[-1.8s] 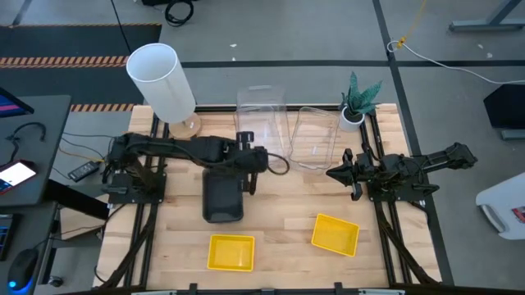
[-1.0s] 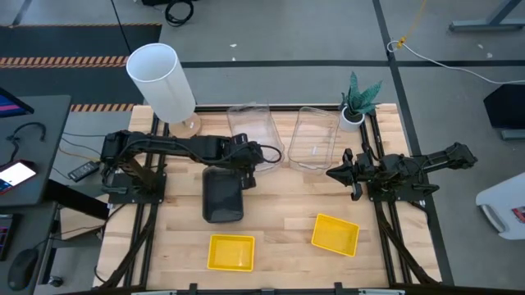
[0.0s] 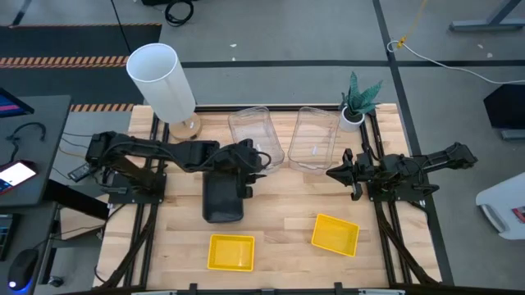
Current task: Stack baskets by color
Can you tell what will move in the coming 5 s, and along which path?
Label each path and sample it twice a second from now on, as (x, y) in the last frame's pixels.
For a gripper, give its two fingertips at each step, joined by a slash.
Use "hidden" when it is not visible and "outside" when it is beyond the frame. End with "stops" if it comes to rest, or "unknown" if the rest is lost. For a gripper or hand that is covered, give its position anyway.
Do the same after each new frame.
robot's left gripper: (266, 168)/(266, 175) (257, 167)/(257, 171) (243, 168)/(243, 171) (234, 171)/(234, 173) (221, 166)/(221, 169) (211, 163)/(211, 165) (208, 161)/(208, 163) (205, 160)/(206, 162) (203, 162)/(204, 165) (204, 170)/(204, 172) (204, 177)/(204, 179)
robot's right gripper: (326, 173)/(326, 172) (332, 166)/(332, 165) (330, 157)/(330, 155) (325, 151)/(325, 150) (320, 159)/(321, 156) (309, 166)/(312, 159) (302, 170)/(305, 162) (303, 172)/(306, 164) (303, 172)/(306, 165) stops

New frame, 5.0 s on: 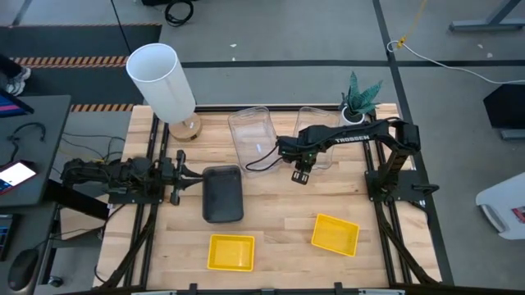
clear plastic basket: (314, 139) (317, 140) (318, 137) (307, 123) (286, 116) (260, 118) (253, 124) (257, 134) (260, 141) stops
robot's right gripper: (302, 170)/(303, 168) (306, 172)/(306, 171) (308, 171)/(308, 171) (303, 157)/(303, 157) (280, 152)/(280, 152) (264, 150)/(264, 150) (263, 158)/(263, 158) (265, 171)/(265, 171) (265, 174)/(264, 169) (265, 173)/(264, 164) (262, 187)/(263, 177)

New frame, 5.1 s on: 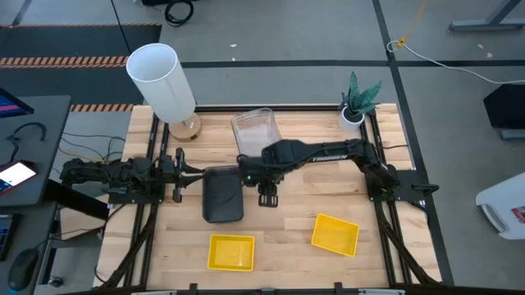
yellow basket: (335, 234) (335, 234) (335, 234) (335, 234) (335, 234) (335, 234) (335, 235) (330, 237) (313, 241) (289, 245) (268, 248)
robot's left gripper: (205, 172)/(205, 176) (205, 173)/(205, 176) (205, 173)/(205, 176) (205, 175)/(204, 179) (205, 176)/(205, 179) (207, 177)/(207, 181) (207, 177)/(207, 181) (207, 177)/(207, 181) (207, 177)/(207, 181) (207, 177)/(207, 181) (202, 185)/(201, 189)
robot's right gripper: (263, 191)/(264, 182) (275, 217)/(278, 209) (262, 237)/(267, 231) (297, 242)/(302, 236) (316, 242)/(319, 238) (333, 238)/(336, 235) (338, 228)/(345, 221) (337, 230)/(341, 224) (320, 234)/(320, 234) (299, 235)/(299, 235) (272, 235)/(272, 235)

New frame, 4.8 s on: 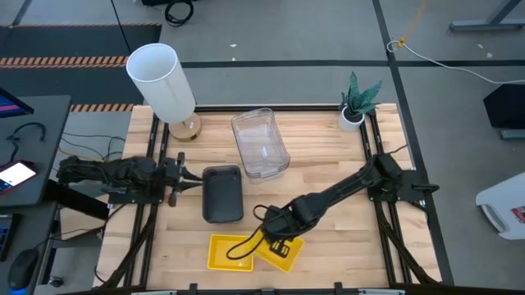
yellow basket: (277, 247) (255, 249) (237, 246) (237, 249) (248, 255) stops
yellow basket: (231, 252) (231, 252) (231, 252) (237, 252) (247, 253) stops
robot's left gripper: (204, 179)/(203, 182) (202, 186)/(201, 189) (202, 185)/(202, 187) (203, 185)/(202, 187) (203, 185)/(202, 187) (203, 185)/(202, 187) (202, 187)/(201, 189) (200, 191)/(200, 192) (201, 190)/(200, 191) (201, 184)/(201, 185) (201, 184)/(201, 184)
robot's right gripper: (285, 234)/(285, 234) (259, 235)/(259, 235) (238, 228)/(238, 228) (241, 239)/(241, 238) (257, 243)/(257, 243) (259, 244)/(260, 240) (263, 232)/(265, 226) (265, 216)/(266, 214) (276, 195)/(276, 194) (290, 171)/(290, 170) (305, 158)/(305, 158)

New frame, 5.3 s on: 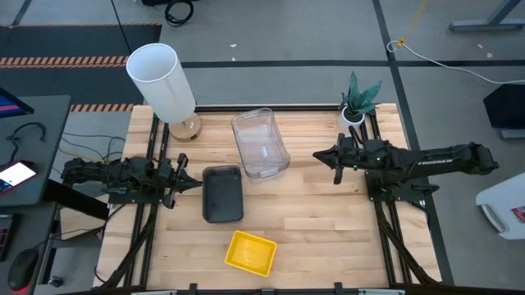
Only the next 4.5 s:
robot's right gripper: (313, 155)/(313, 154) (326, 150)/(326, 150) (330, 149)/(330, 149) stops

